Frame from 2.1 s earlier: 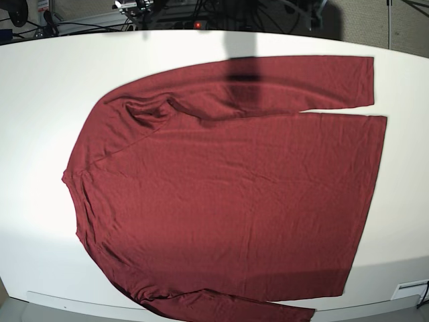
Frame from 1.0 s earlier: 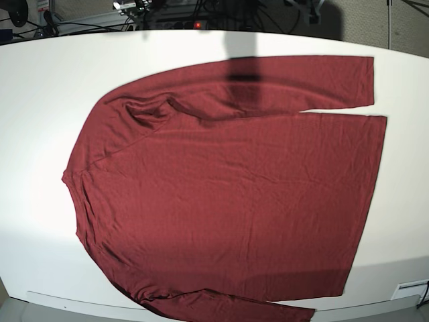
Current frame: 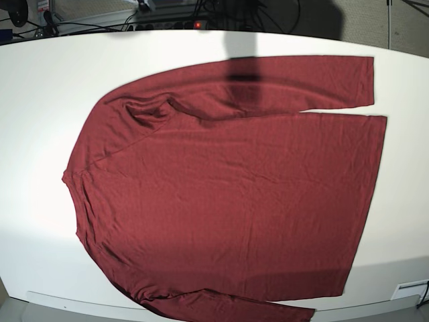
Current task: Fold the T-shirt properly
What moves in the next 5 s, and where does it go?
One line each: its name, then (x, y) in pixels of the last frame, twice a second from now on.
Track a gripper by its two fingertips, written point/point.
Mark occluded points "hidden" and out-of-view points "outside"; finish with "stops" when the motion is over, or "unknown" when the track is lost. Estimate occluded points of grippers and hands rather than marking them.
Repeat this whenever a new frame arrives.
robot's left gripper: outside outside (372, 33)/(359, 22) (370, 67)/(361, 53) (356, 61)/(349, 47) (351, 69)/(344, 55) (349, 60)/(349, 59) (348, 58)/(348, 58) (348, 58)/(348, 58) (348, 58)/(348, 58) (345, 58)/(344, 58)
robot's right gripper: outside outside (103, 19)/(95, 29) (88, 59)/(79, 69) (82, 63)/(73, 72) (80, 63)/(71, 72) (79, 65)/(69, 74) (109, 58)/(96, 77) (109, 62)/(100, 81) (125, 75)/(120, 93) (112, 96)/(111, 97)

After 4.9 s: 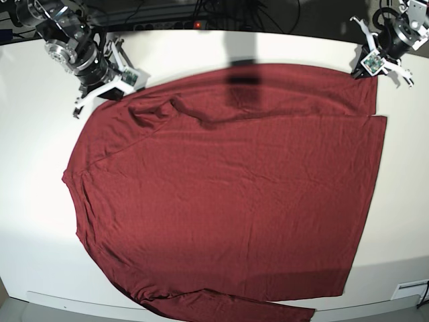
dark red long-sleeved T-shirt: (227, 190) (225, 200) (225, 206) (226, 208) (227, 209) stops
robot's left gripper: (347, 59)/(347, 59) (365, 100)/(365, 99) (375, 137)/(374, 137) (352, 143)/(352, 143) (363, 161)/(363, 161) (379, 161)/(368, 154) (381, 141)/(373, 129) (369, 123)/(365, 110) (376, 111)/(373, 97) (367, 113)/(363, 100) (371, 118)/(367, 106)
robot's right gripper: (115, 91)/(115, 91) (112, 125)/(112, 125) (117, 151)/(117, 151) (118, 171)/(118, 171) (121, 180)/(121, 180) (127, 181)/(112, 193) (123, 188)/(107, 201) (119, 179)/(103, 192) (123, 176)/(107, 189) stops

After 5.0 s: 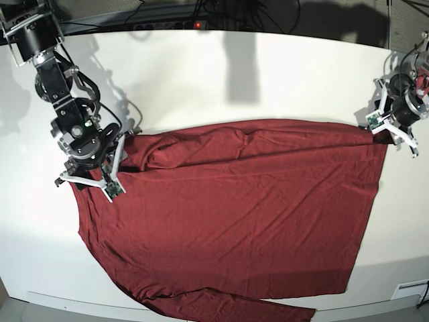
dark red long-sleeved T-shirt: (229, 210) (229, 210) (229, 210) (229, 210) (229, 210) (229, 212) (229, 216) (229, 221) (227, 234) stops
robot's left gripper: (371, 118)/(367, 106) (368, 108)/(368, 107) (363, 110)/(363, 109) (363, 110)/(363, 109) (363, 110)/(363, 109) (363, 110)/(362, 110) (351, 116)/(351, 115) (378, 163)/(378, 162) (376, 195)/(376, 195) (367, 201)/(366, 201) (366, 196)/(357, 191)
robot's right gripper: (122, 174)/(106, 187) (124, 169)/(109, 183) (105, 125)/(93, 142) (105, 114)/(97, 132) (109, 135)/(101, 152) (106, 135)/(106, 136) (98, 147)/(97, 148) (93, 166)/(93, 167) (101, 199)/(100, 200) (103, 207)/(102, 207) (104, 210)/(94, 218)

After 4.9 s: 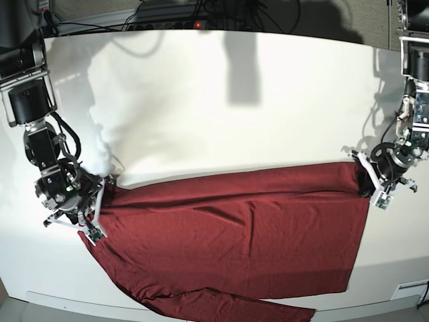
dark red long-sleeved T-shirt: (229, 235) (229, 234) (229, 233) (229, 233) (229, 227) (227, 198) (223, 169) (215, 152) (212, 141) (212, 136) (211, 135)
robot's left gripper: (361, 193)/(361, 192) (389, 194)/(377, 192) (361, 202)/(361, 202) (344, 190)/(344, 190) (343, 167)/(343, 167) (340, 122)/(340, 122) (356, 74)/(356, 74) (353, 70)/(353, 70) (351, 58)/(350, 58) (374, 70)/(374, 70) (375, 111)/(375, 111)
robot's right gripper: (97, 212)/(96, 213) (103, 219)/(90, 226) (105, 216)/(105, 216) (100, 201)/(100, 201) (105, 181)/(105, 181) (98, 134)/(98, 134) (92, 90)/(92, 90) (82, 57)/(82, 57) (79, 56)/(79, 56) (76, 55)/(76, 55) (57, 111)/(57, 111)

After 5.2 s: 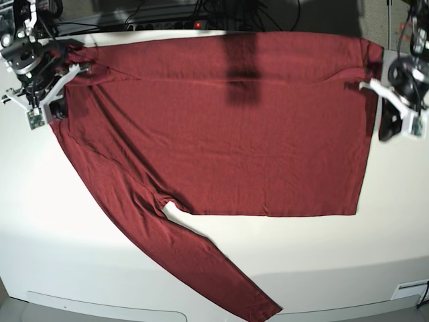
robot's left gripper: (380, 144)/(380, 144) (396, 182)/(388, 182) (388, 196)/(380, 198) (363, 202)/(355, 203) (354, 205)/(345, 206) (345, 201)/(344, 201) stops
robot's right gripper: (70, 125)/(70, 125) (64, 197)/(64, 197) (62, 207)/(61, 207) (67, 212)/(59, 212) (67, 212)/(59, 212) (68, 211)/(59, 211) (88, 236)/(78, 239) (120, 251)/(108, 255) (128, 240)/(116, 245) (126, 215)/(114, 219) (127, 218)/(115, 222)

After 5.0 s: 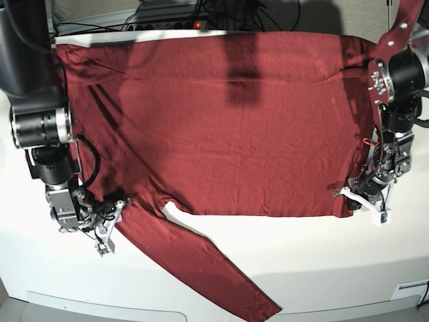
dark red long-sleeved T-shirt: (211, 135) (211, 135) (211, 135) (211, 135) (209, 135) (206, 130) (204, 123) (204, 119) stops
robot's left gripper: (344, 202)/(344, 202) (345, 199)/(344, 199) (345, 199)/(344, 199) (352, 202)/(352, 202) (359, 190)/(358, 190) (365, 170)/(364, 170) (361, 151)/(361, 151) (377, 138)/(376, 138) stops
robot's right gripper: (127, 218)/(115, 222) (120, 220)/(108, 224) (118, 209)/(113, 211) (105, 233)/(105, 233) (112, 236)/(112, 236) (103, 208)/(103, 208) (71, 173)/(71, 173) (34, 159)/(34, 159) (66, 165)/(54, 170) (113, 197)/(100, 200) (136, 196)/(122, 199)

